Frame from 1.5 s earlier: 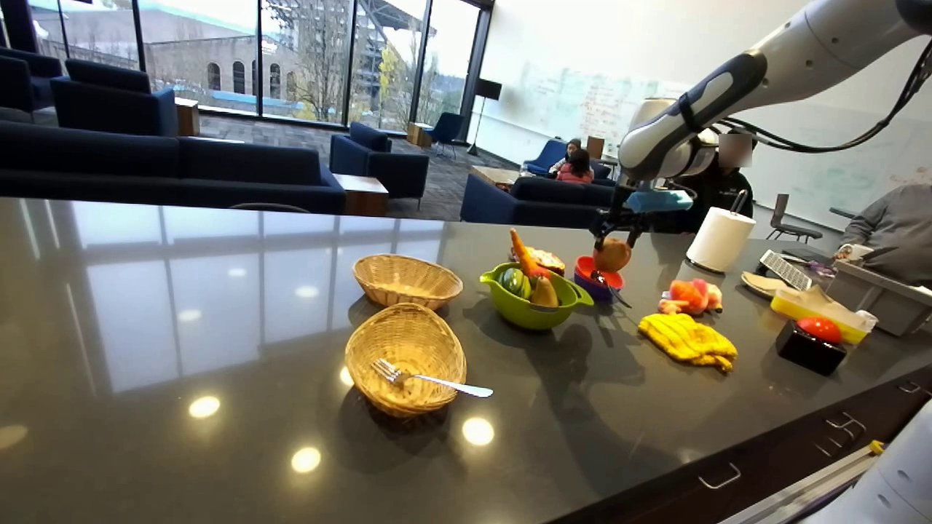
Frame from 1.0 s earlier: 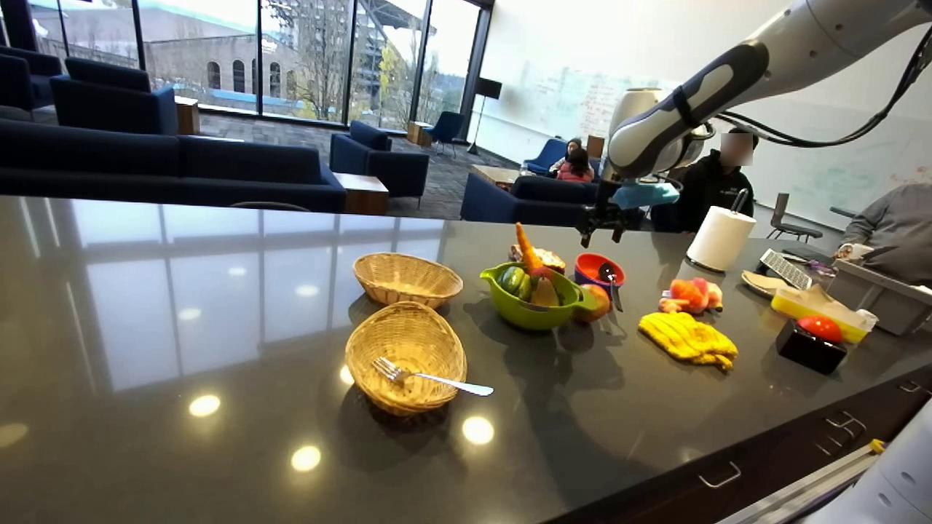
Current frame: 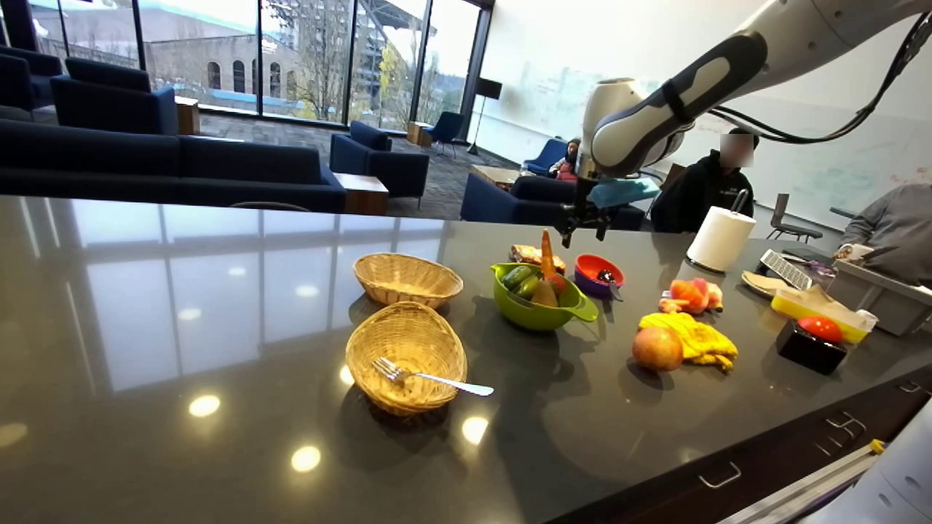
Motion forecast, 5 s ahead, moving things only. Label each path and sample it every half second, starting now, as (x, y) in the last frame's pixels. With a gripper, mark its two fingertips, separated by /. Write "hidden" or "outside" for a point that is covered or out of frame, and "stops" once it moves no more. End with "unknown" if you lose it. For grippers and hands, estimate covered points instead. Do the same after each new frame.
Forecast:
red apple: (657, 349) (661, 359) stops
black slotted spoon: (612, 285) (612, 285) (612, 285) (612, 285) (612, 285) (612, 285) (611, 285) (609, 278) (605, 262) (601, 250) (604, 249)
gripper: (599, 239)/(567, 246) (613, 244)/(580, 249) (628, 254)/(595, 254) (629, 270)/(596, 269) (636, 283)/(602, 280) (637, 296)/(605, 292) (623, 301)/(610, 300) (614, 295)/(606, 294) (616, 278)/(607, 277) (613, 268)/(604, 268) (623, 263)/(615, 265)

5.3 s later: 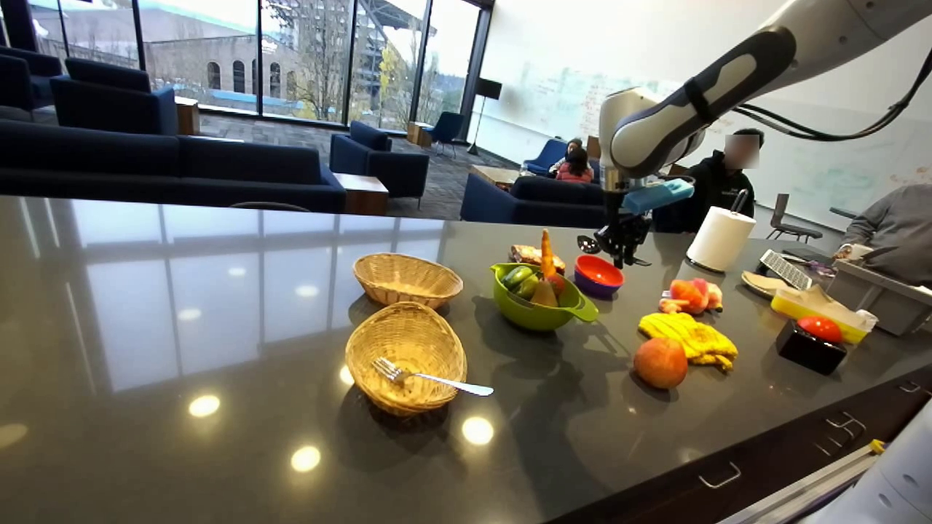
black slotted spoon: (607, 250) (610, 261) (612, 269) (613, 272) (612, 275) (610, 282) (608, 287) (603, 289) (595, 290) (587, 291) (584, 294)
gripper: (628, 264)/(620, 268) (632, 274)/(624, 278) (640, 281)/(633, 286) (642, 281)/(636, 287) (638, 282)/(632, 289) (638, 288)/(632, 295) (636, 291)/(631, 299) (634, 292)/(630, 301) (630, 289)/(626, 298) (621, 287)/(620, 291) (620, 278)/(612, 295)

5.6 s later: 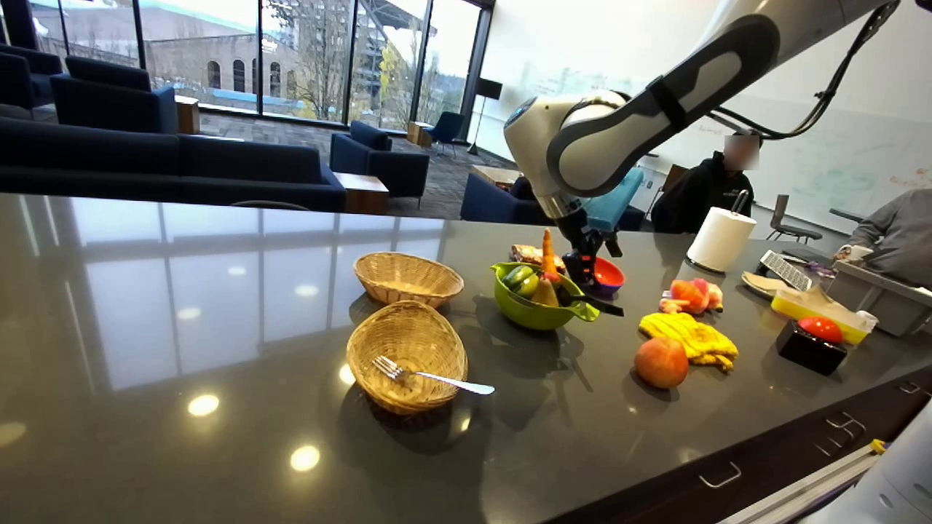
gripper: (616, 257)/(597, 289) (609, 250)/(583, 272) (615, 248)/(585, 261) (640, 252)/(609, 260) (656, 258)/(624, 262) (661, 276)/(629, 278) (673, 294)/(640, 296) (685, 308)/(651, 309) (695, 321)/(661, 320) (690, 339)/(653, 330) (695, 349)/(657, 339)

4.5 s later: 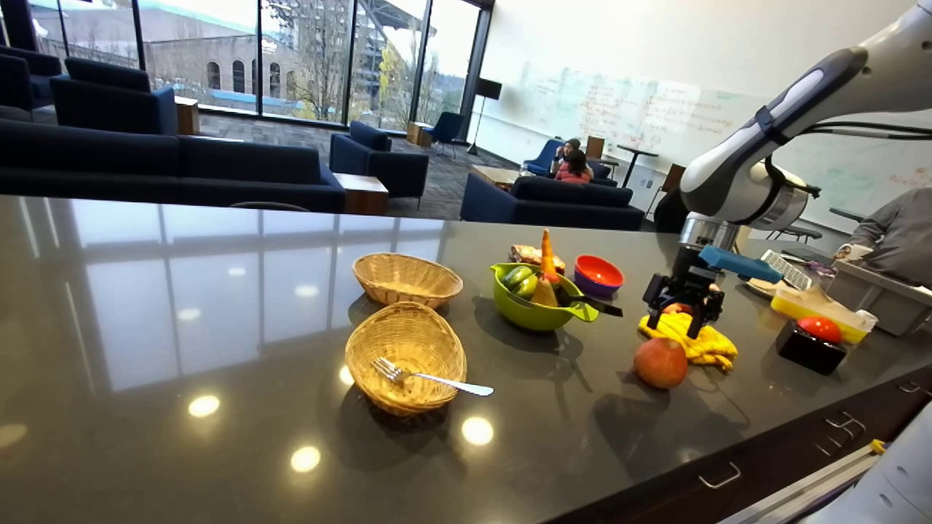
gripper: (690, 338)/(653, 330) (695, 348)/(657, 339) (695, 355)/(658, 345) (686, 354)/(651, 345) (678, 350)/(645, 346) (677, 349)/(644, 348) (677, 349)/(644, 349) (677, 348)/(645, 349) (675, 349)/(648, 349) stops

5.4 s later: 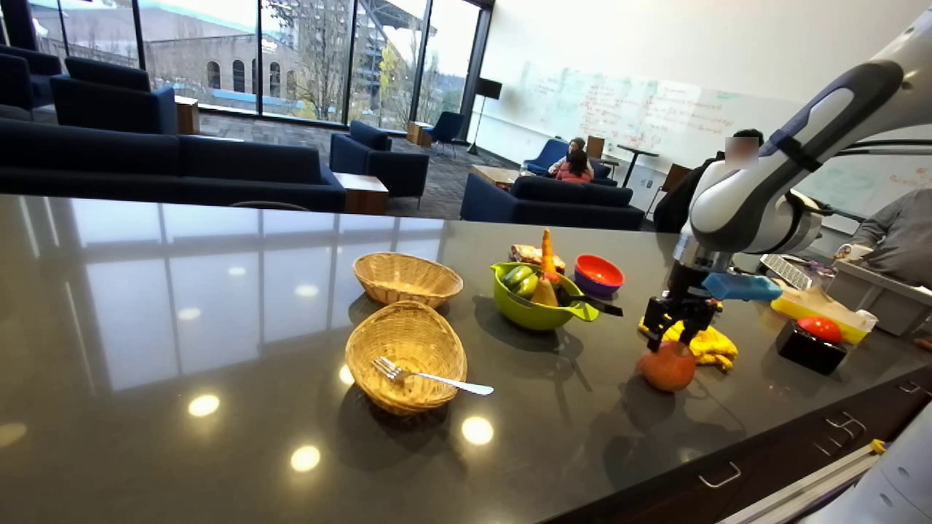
red apple: (668, 367) (665, 365) (663, 364) (663, 364) (663, 364) (663, 363) (660, 359) (652, 344) (643, 330) (635, 314) (625, 295)
gripper: (680, 349)/(653, 351) (683, 344)/(651, 347) (684, 345)/(652, 348) (689, 350)/(656, 353) (688, 355)/(655, 357) (683, 359)/(653, 360) (682, 357)/(652, 358) (674, 349)/(645, 351) (665, 331)/(636, 334) (655, 308)/(627, 313) (649, 285)/(621, 291)

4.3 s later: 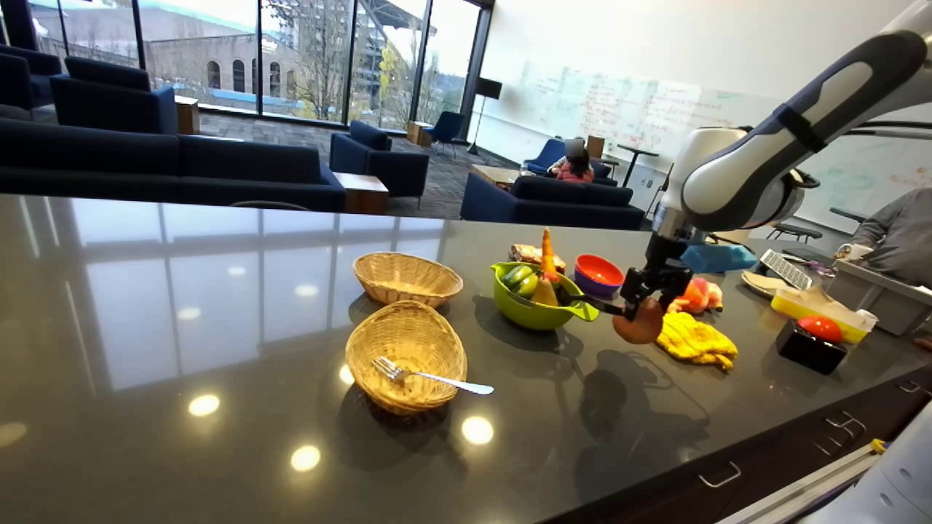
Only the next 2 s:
red apple: (638, 320) (628, 302) (618, 283) (642, 294) (732, 365)
black slotted spoon: (581, 298) (581, 298) (581, 298) (607, 329) (684, 419)
toy carrot: (548, 261) (548, 261) (548, 261) (554, 262) (574, 268)
gripper: (658, 316)/(629, 320) (651, 293)/(624, 298) (640, 273)/(613, 280) (622, 255)/(597, 263) (608, 247)/(584, 256)

